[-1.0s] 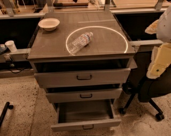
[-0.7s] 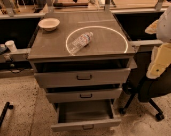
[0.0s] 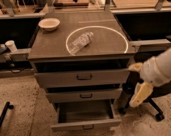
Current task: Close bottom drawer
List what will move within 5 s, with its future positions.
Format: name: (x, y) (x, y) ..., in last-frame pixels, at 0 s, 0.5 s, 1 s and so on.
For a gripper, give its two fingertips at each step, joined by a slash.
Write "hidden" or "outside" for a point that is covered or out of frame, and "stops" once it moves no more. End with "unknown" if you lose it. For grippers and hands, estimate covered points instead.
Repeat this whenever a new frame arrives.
white robot gripper with yellow fingers: (129, 68)/(132, 105) (120, 84)/(122, 118) (111, 100)/(111, 131) (107, 98)/(106, 129) (103, 97)/(101, 128) (101, 98)/(100, 128) (100, 100)/(99, 129) (98, 104)/(98, 129) (95, 112)/(96, 130) (94, 119)/(95, 127) (95, 124)/(95, 126)

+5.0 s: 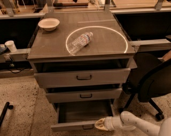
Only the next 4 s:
grey drawer with black handle: (85, 116) (85, 116) (85, 116) (85, 116) (85, 113) (85, 111) (85, 110) (85, 110) (85, 109)
white robot gripper with yellow fingers: (95, 124)/(95, 126) (95, 125)/(96, 127) (96, 126)/(96, 128) (96, 125)/(97, 129) (97, 121)/(99, 132) (98, 117)/(101, 135) (95, 116)/(96, 135) (93, 117)/(93, 129) (94, 113)/(95, 129)

